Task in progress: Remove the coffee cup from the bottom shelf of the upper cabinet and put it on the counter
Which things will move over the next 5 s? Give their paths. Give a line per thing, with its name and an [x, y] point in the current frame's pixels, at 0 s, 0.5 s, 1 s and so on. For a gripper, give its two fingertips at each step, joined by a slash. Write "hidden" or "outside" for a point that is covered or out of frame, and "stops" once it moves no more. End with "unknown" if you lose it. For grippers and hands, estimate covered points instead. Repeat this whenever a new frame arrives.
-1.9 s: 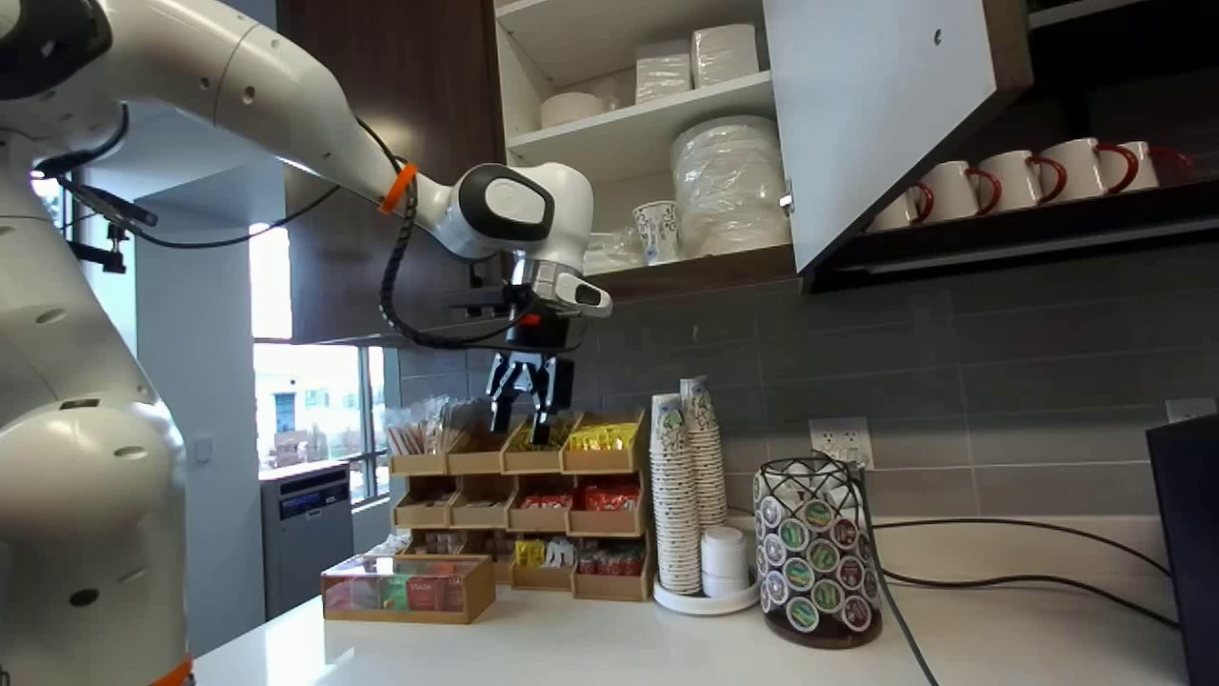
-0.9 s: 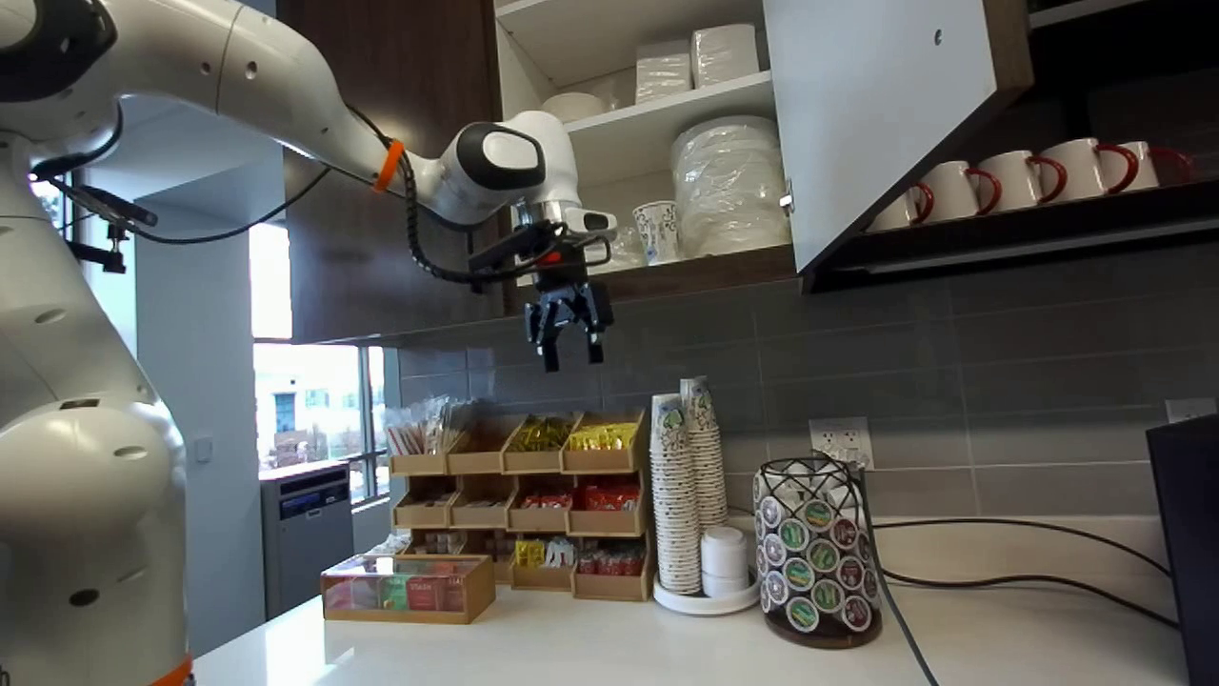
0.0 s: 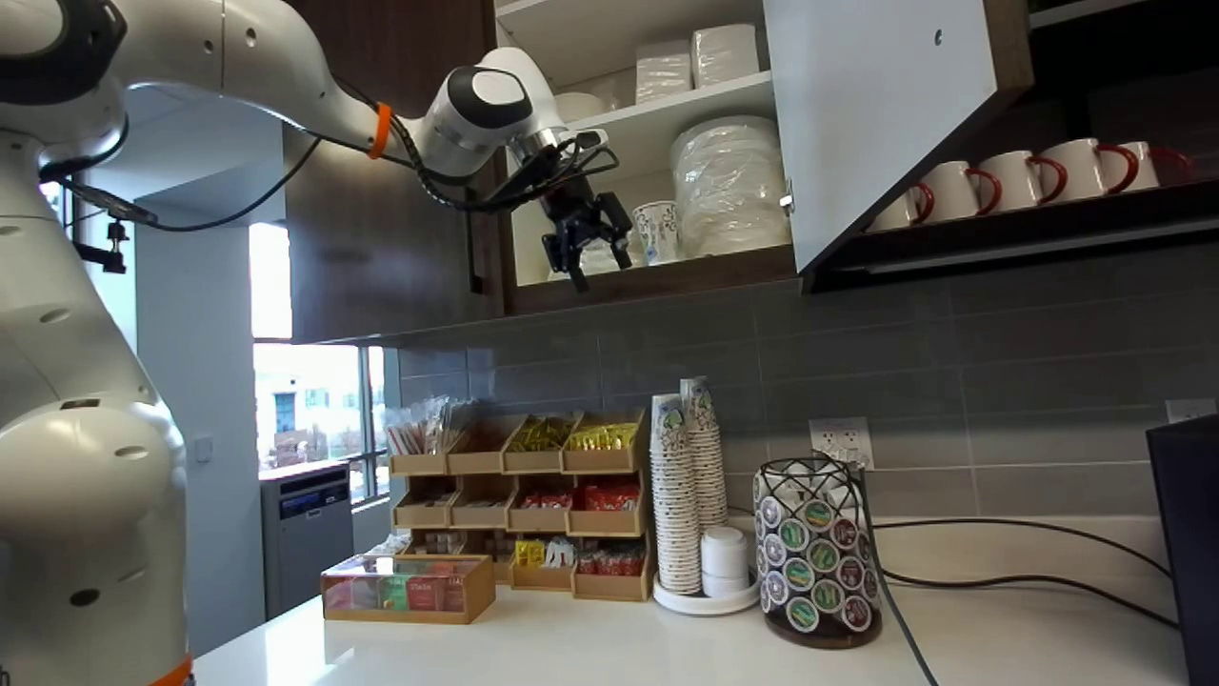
patterned paper coffee cup: [657, 232] [657, 232] [657, 232] [657, 232] [657, 232] [657, 232] [657, 232] [657, 232] [657, 232] [627, 235] [597, 238]
gripper: [627, 267]/[588, 291] [633, 250]/[595, 274] [645, 177]/[610, 205] [658, 181]/[624, 202] [661, 178]/[628, 198] [666, 185]/[637, 197] [671, 184]/[644, 192] [674, 195]/[648, 200] [675, 214]/[663, 216] [668, 194]/[666, 194] [639, 181]/[637, 181]

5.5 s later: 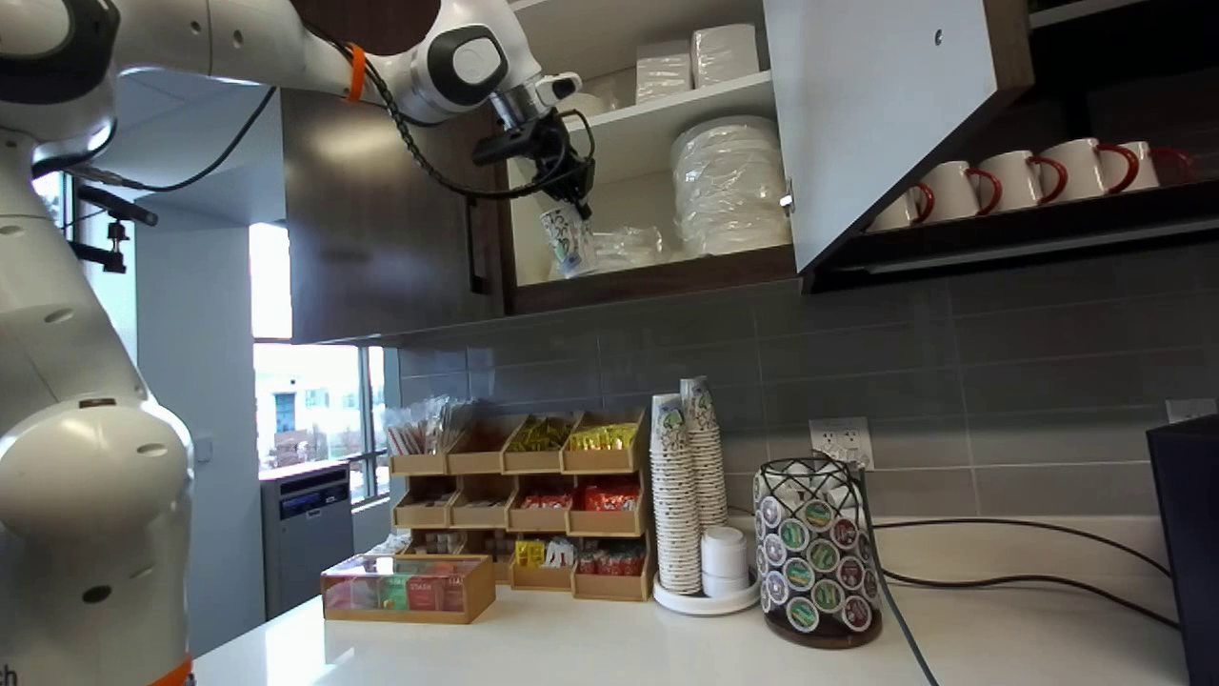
patterned paper coffee cup: [570, 240] [552, 264] [550, 292] [551, 360] [558, 416] [563, 447] [568, 477] [578, 519] [592, 567] [607, 615] [614, 628]
gripper: [589, 217]/[586, 218] [573, 244]/[571, 244] [574, 265]/[571, 265] [568, 347]/[566, 347] [584, 406]/[582, 406] [586, 418]/[583, 418] [592, 444]/[590, 443] [604, 512]/[602, 511] [617, 558]/[615, 557] [630, 598]/[628, 596] [646, 613]/[638, 609]

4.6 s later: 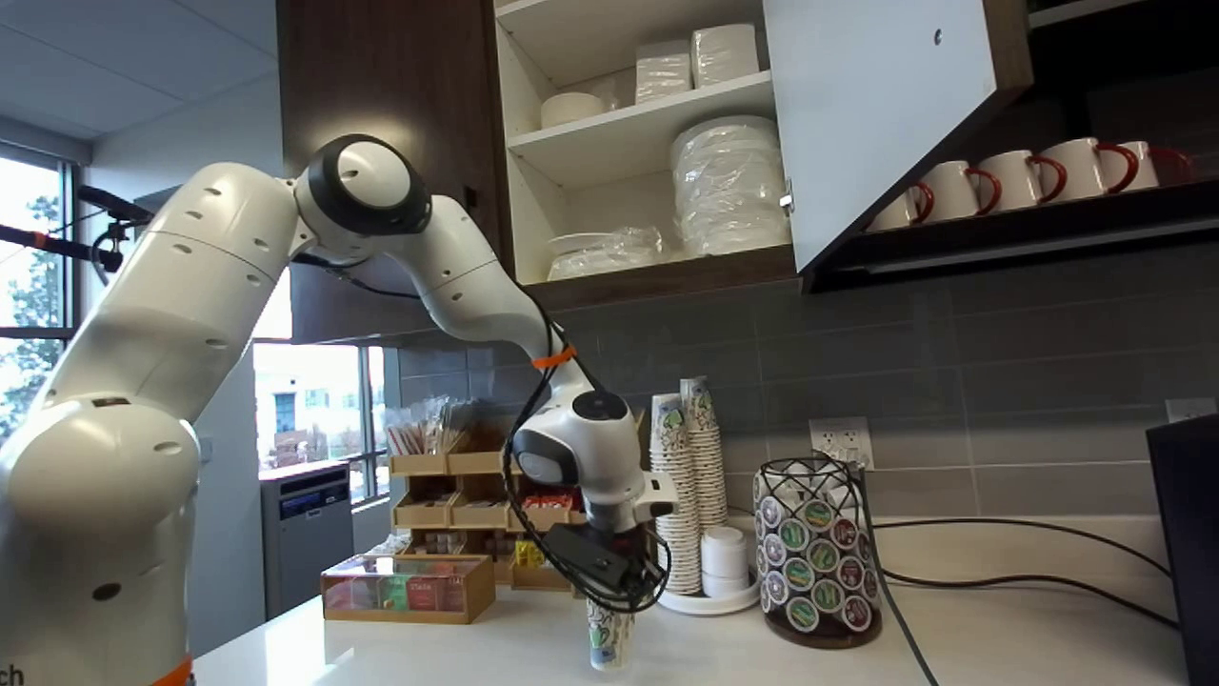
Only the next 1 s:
gripper: [634, 604]/[632, 603] [651, 610]/[637, 603] [669, 572]/[629, 556]

